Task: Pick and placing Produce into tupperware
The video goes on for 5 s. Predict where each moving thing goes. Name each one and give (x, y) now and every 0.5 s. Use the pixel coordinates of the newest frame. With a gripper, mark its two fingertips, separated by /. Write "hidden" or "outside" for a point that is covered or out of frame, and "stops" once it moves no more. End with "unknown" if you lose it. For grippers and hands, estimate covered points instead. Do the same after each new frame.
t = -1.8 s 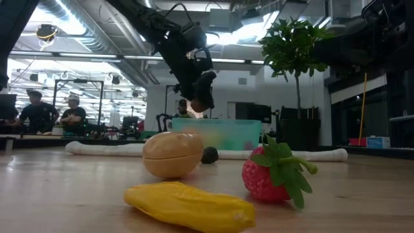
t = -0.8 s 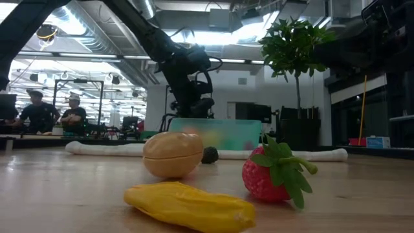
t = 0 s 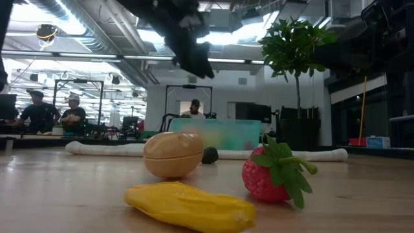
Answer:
robot's left gripper: (205, 78)/(213, 78) (175, 57)/(177, 51) (151, 63)/(140, 57) (132, 66)/(115, 57) (131, 69)/(114, 63) (125, 79)/(105, 75) (124, 82)/(103, 79) (122, 87)/(101, 86) stops
robot's right gripper: (316, 51)/(310, 56) (316, 49)/(310, 54) (315, 44)/(309, 51) (289, 50)/(286, 56) (258, 85)/(256, 86) (209, 106)/(211, 107) (212, 134)/(213, 131) (207, 150)/(209, 145) (208, 163)/(210, 157) (203, 163)/(205, 158) (205, 164)/(206, 161)

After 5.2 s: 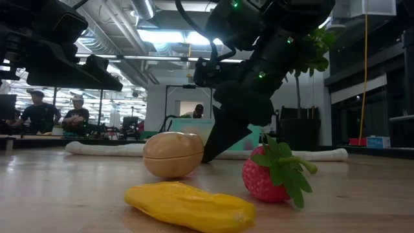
dark green toy produce: (209, 155) (206, 142) (197, 117) (210, 94) (220, 75) (229, 59) (237, 58) (246, 67) (241, 74) (228, 84) (224, 95)
robot's left gripper: (122, 88)/(100, 87) (122, 89)/(100, 88) (120, 93)/(98, 94) (122, 94)/(102, 95) stops
robot's right gripper: (204, 164)/(206, 161) (199, 153)/(201, 152) (197, 124)/(200, 125) (210, 104)/(212, 106) (220, 72)/(221, 75) (229, 54)/(230, 59) (229, 57)/(230, 62) (239, 72)/(243, 74) (237, 75)/(241, 77) (221, 82)/(225, 84) (224, 97)/(228, 99)

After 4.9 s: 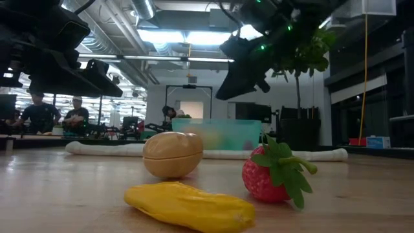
dark green toy produce: (223, 93) (228, 100) (231, 113) (230, 132) (230, 144) stops
robot's left gripper: (122, 95)/(101, 96) (122, 94)/(102, 95) (122, 93)/(102, 94) (122, 94)/(102, 95) (122, 94)/(101, 95) (119, 95)/(96, 98) (120, 85)/(95, 86) (120, 86)/(95, 86) (108, 91)/(78, 89) (91, 88)/(54, 76) (43, 46)/outside
robot's right gripper: (219, 97)/(222, 99) (231, 94)/(236, 97) (227, 119)/(232, 121) (223, 124)/(228, 126) (218, 120)/(229, 125) (219, 73)/(229, 76) (213, 56)/(222, 63) (221, 70)/(229, 79) (226, 74)/(233, 83) (225, 74)/(232, 83) (230, 68)/(235, 80)

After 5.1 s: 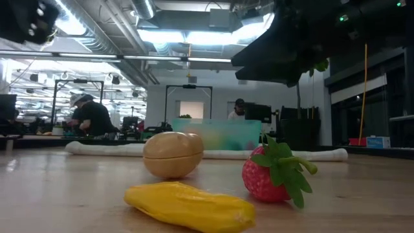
robot's left gripper: (24, 41)/outside (8, 54)/outside (2, 48)/outside outside outside outside outside outside outside outside outside

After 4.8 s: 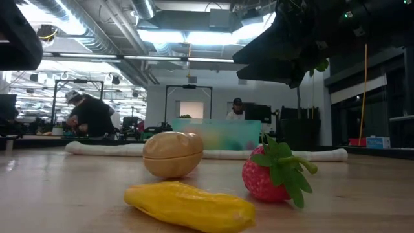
round red toy fruit: hidden hidden hidden (1, 68) (84, 17) (103, 25) (113, 26) (136, 45) (148, 53) (159, 66) (189, 83)
robot's left gripper: outside outside outside (5, 95)/outside (113, 31)/(75, 24) (129, 31)/(104, 24) (134, 25)/(115, 15) (155, 49)/(151, 42) (161, 56)/(161, 50) (171, 68)/(172, 63) (206, 85)/(208, 81)
robot's right gripper: (234, 63)/(238, 77) (234, 63)/(238, 77) (234, 62)/(238, 77) (234, 62)/(238, 77) (239, 36)/(241, 53) (238, 30)/(241, 46) (238, 28)/(241, 44) (236, 35)/(243, 48) (234, 40)/(243, 51) (238, 46)/(250, 55) (237, 51)/(250, 59)

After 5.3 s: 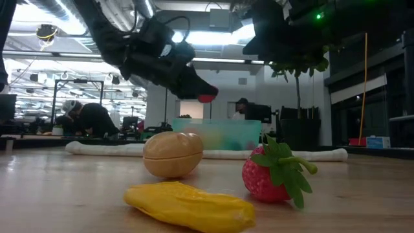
round red toy fruit: (207, 93) (207, 95) (208, 107) (213, 122) (219, 142) stops
robot's left gripper: (216, 95)/(217, 92) (216, 100)/(214, 99) (218, 110)/(216, 111) (219, 122)/(215, 123) (218, 116)/(216, 117) (202, 62)/(198, 58) (156, 25)/(144, 15) (126, 23)/(107, 13) (111, 18)/(87, 5) (103, 18)/(75, 3) (101, 23)/(71, 10)
robot's right gripper: (244, 53)/(259, 59) (242, 53)/(257, 59) (238, 51)/(252, 58) (239, 53)/(252, 59) (239, 54)/(252, 60) (243, 42)/(255, 46) (238, 34)/(237, 50) (240, 22)/(241, 43) (263, 9)/(265, 43) (276, 94)/(299, 138) (232, 126)/(274, 172)

